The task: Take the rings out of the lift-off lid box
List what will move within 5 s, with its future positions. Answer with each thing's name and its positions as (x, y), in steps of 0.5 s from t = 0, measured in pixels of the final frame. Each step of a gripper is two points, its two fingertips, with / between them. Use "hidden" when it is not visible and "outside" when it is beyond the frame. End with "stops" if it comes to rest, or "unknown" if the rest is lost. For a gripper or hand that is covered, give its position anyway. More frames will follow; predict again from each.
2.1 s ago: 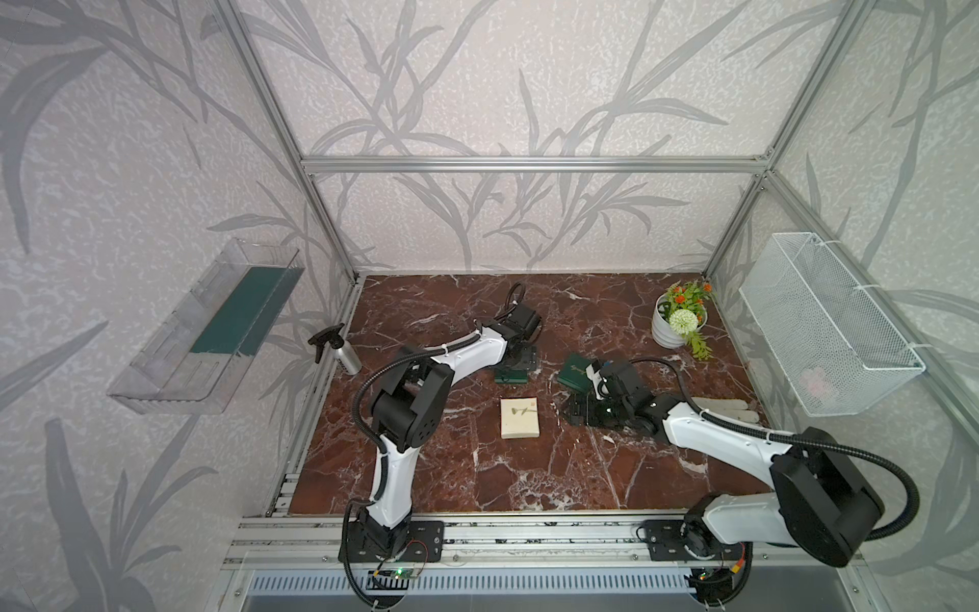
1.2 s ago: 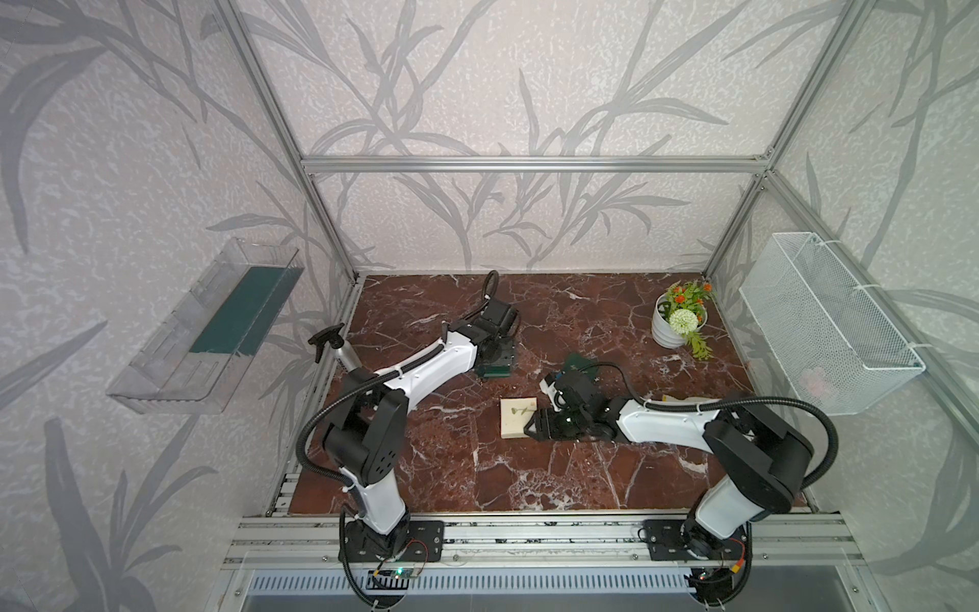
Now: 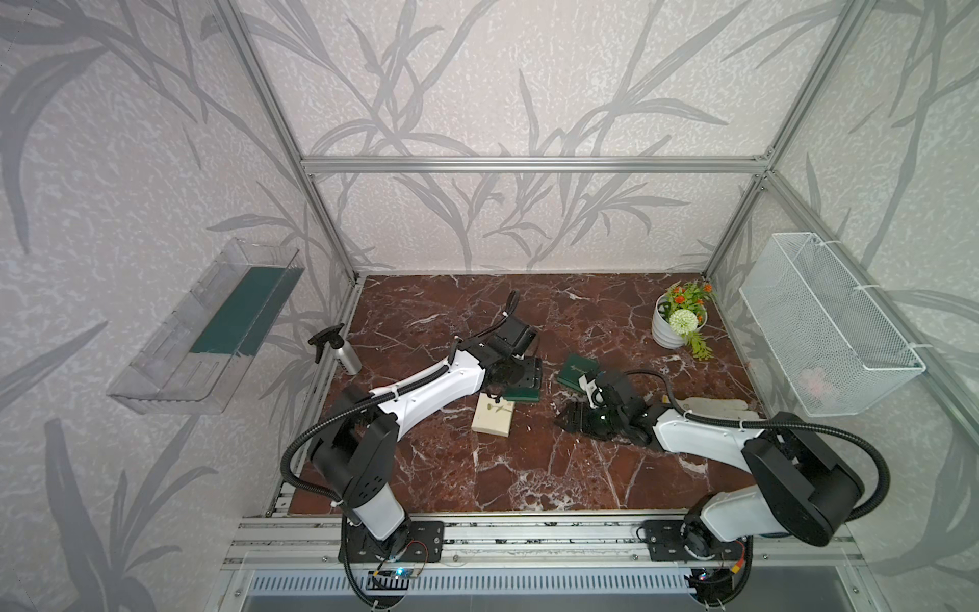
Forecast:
green box lid: (522, 384) (539, 397) (548, 407) (549, 412) (548, 415) (546, 419) (541, 419) (522, 418) (502, 417) (489, 417) (494, 421)
black-lined box base: (522, 387) (539, 399) (548, 409) (549, 413) stops
cream square box: (493, 415) (493, 415) (493, 415) (493, 415) (493, 415) (493, 415) (489, 415) (474, 416) (459, 417) (448, 418) (448, 418)
robot's left gripper: (512, 375)/(539, 375) (533, 390)/(560, 390) (541, 400)/(568, 400) (543, 405)/(570, 405) (544, 409)/(571, 409) (538, 413)/(564, 413) (536, 405)/(561, 404) (505, 413)/(531, 410) (477, 410)/(504, 409) (478, 408)/(508, 408) (476, 403)/(512, 403)
robot's right gripper: (556, 420)/(573, 426) (570, 413)/(583, 419) (571, 414)/(584, 420) (571, 417)/(584, 424) (570, 423)/(585, 430) (565, 425)/(581, 431) (570, 428)/(587, 433) (577, 427)/(596, 430) (560, 417)/(577, 416) (541, 415)/(552, 411) (532, 420)/(541, 416)

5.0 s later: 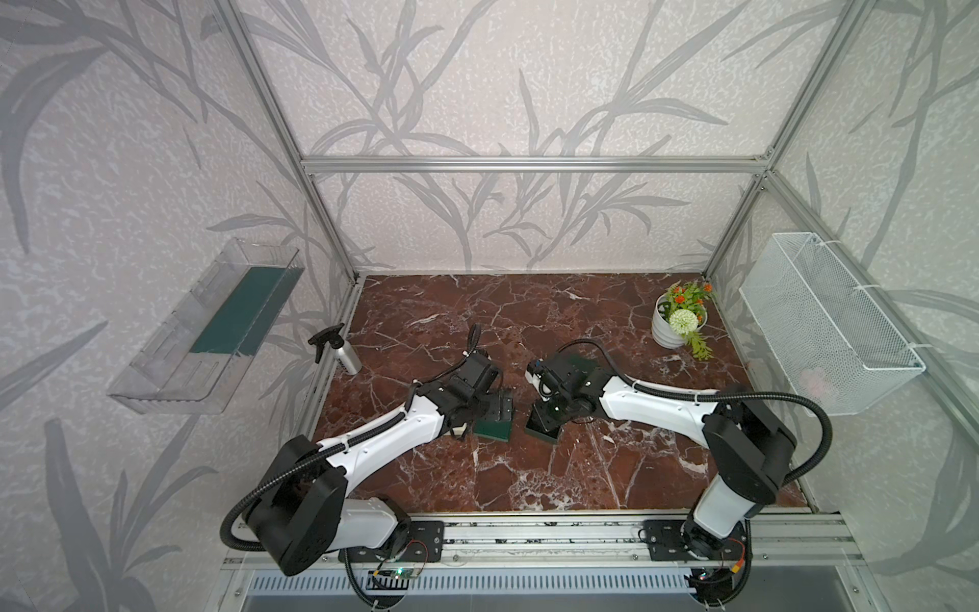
robot's right gripper: (533, 420)/(542, 416) (539, 419)/(542, 418) (540, 415)/(540, 415) (550, 408)/(550, 408) (610, 404)/(610, 404) (606, 409)/(611, 410) (574, 402)/(584, 401) (548, 413)/(555, 409) stops

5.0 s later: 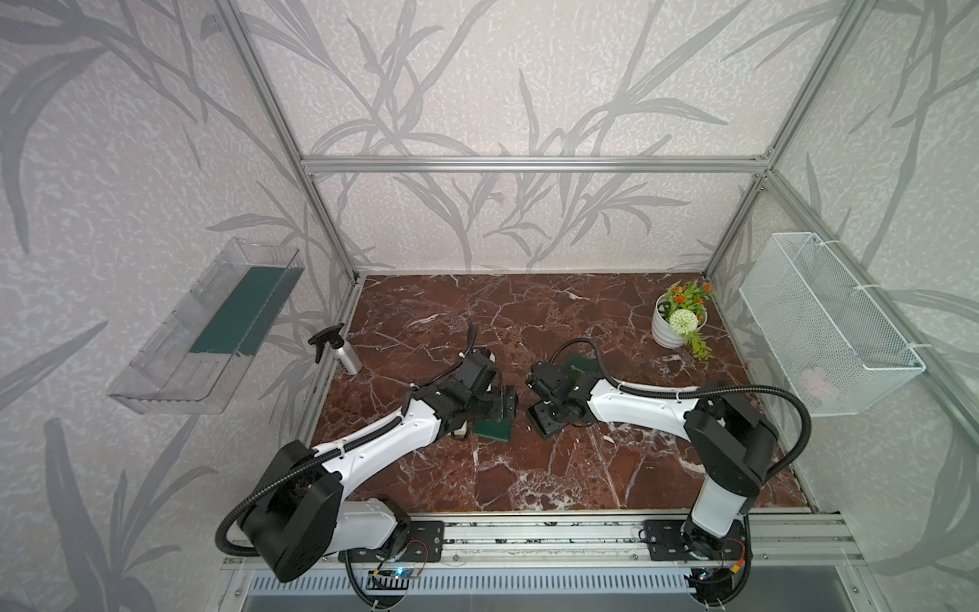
robot's left gripper: (485, 401)/(518, 400) (505, 403)/(532, 403) (521, 403)/(546, 403) (525, 409)/(551, 410) (524, 416)/(551, 416) (518, 405)/(547, 407) (508, 398)/(539, 402) (496, 406)/(529, 410) (479, 410)/(516, 413) (476, 418)/(512, 423) (479, 419)/(511, 423)
robot's right gripper: (549, 414)/(551, 413) (554, 414)/(556, 414) (560, 410)/(562, 410) (560, 409)/(562, 409) (556, 405)/(558, 405) (598, 397)/(600, 398) (621, 414)/(622, 415) (602, 409)/(613, 411) (573, 409)/(599, 410) (556, 416)/(581, 414) (551, 419)/(570, 418)

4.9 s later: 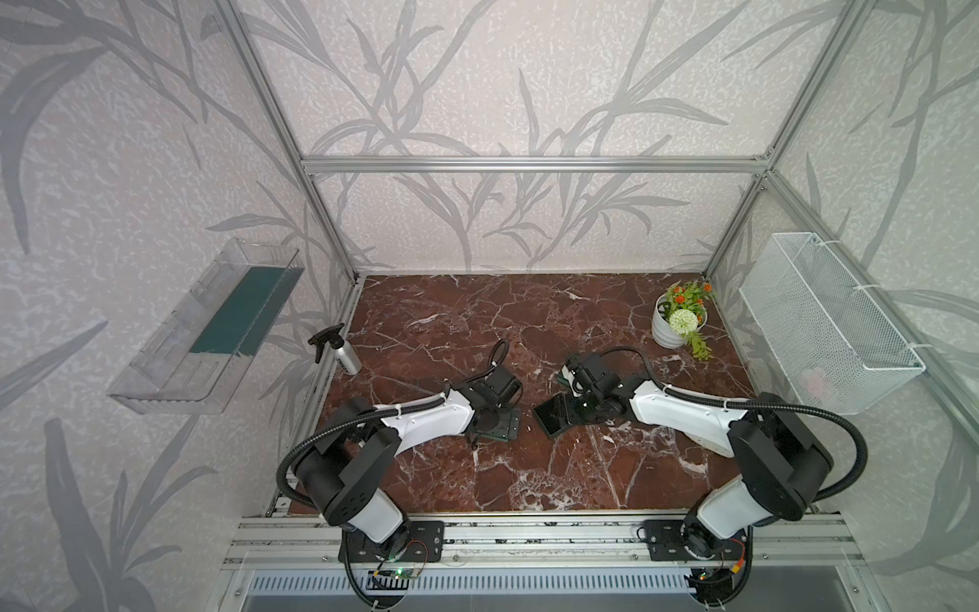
green box lid: (493, 421) (491, 416) (493, 412) (509, 405) (531, 412) (543, 416) stops
robot's left gripper: (477, 419)/(512, 424) (478, 416)/(508, 418) (480, 412)/(508, 413) (499, 406)/(527, 407) (521, 407)/(549, 409) (527, 410)/(556, 413) (533, 413)/(562, 417) stops
robot's right gripper: (551, 417)/(572, 415) (543, 430)/(560, 428) (545, 428)/(566, 425) (554, 422)/(575, 423) (570, 420)/(591, 424) (581, 423)/(603, 426) stops

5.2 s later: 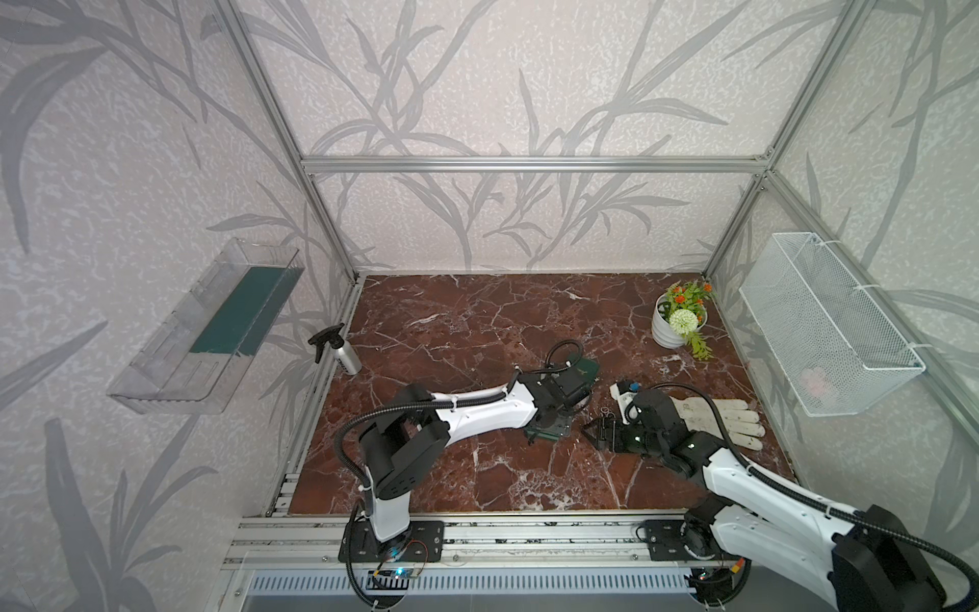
green box lid: (546, 419) (546, 419) (546, 419) (546, 419) (547, 418) (544, 416) (533, 410) (522, 405) (522, 409) stops
robot's left gripper: (532, 417)/(562, 423) (534, 415)/(565, 422) (533, 414)/(566, 422) (526, 393)/(565, 402) (491, 392)/(530, 395) (487, 390)/(525, 391) (486, 390)/(524, 390) (484, 389)/(522, 389) (481, 388)/(519, 388) (482, 388)/(520, 388) (479, 412)/(513, 408)
robot's right gripper: (583, 429)/(605, 431) (583, 430)/(606, 431) (583, 430)/(606, 431) (577, 430)/(600, 430) (554, 415)/(579, 410) (545, 410)/(570, 404) (538, 404)/(553, 400) (531, 398)/(539, 396) (536, 402)/(544, 402) (529, 414)/(549, 413) (528, 419)/(545, 418)

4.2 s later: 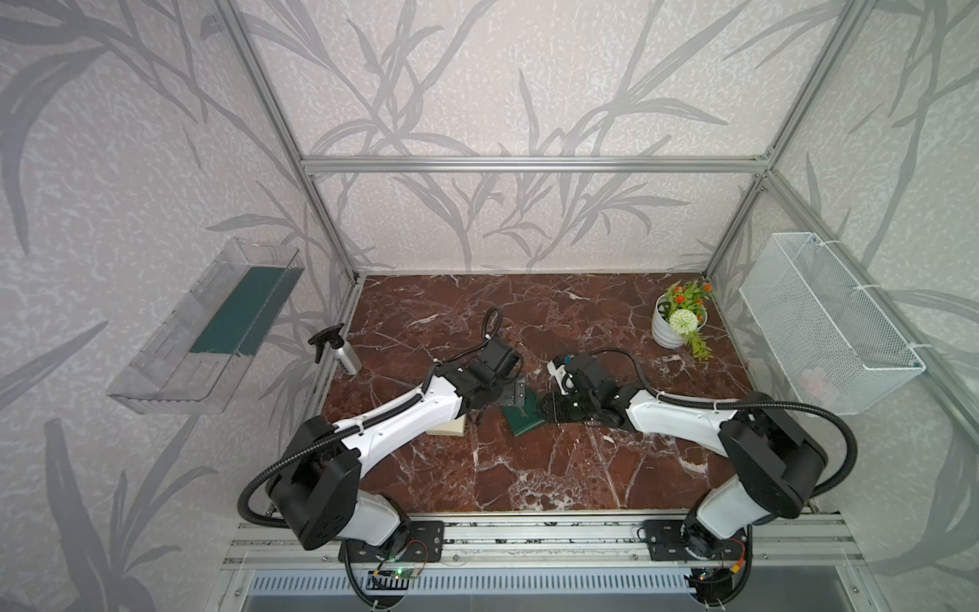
green box lid: (523, 412) (522, 412) (521, 413) (518, 413) (516, 413) (516, 413) (516, 412) (514, 412) (511, 412) (503, 416) (500, 418)
robot's left gripper: (481, 388)/(519, 388) (479, 398)/(516, 397) (480, 415)/(514, 409) (489, 407)/(519, 399) (496, 412)/(524, 401) (501, 410)/(527, 398) (501, 409)/(527, 396) (501, 408)/(528, 396) (492, 395)/(522, 386) (472, 392)/(504, 382) (476, 388)/(509, 381)
robot's right gripper: (535, 411)/(543, 411) (530, 412)/(551, 411) (525, 416)/(540, 416) (524, 409)/(532, 410) (525, 409)/(532, 410) (522, 411)/(536, 414) (519, 412)/(531, 415) (519, 414)/(529, 415) (516, 413)/(525, 415) (505, 416)/(526, 419) (546, 371)/(571, 356)

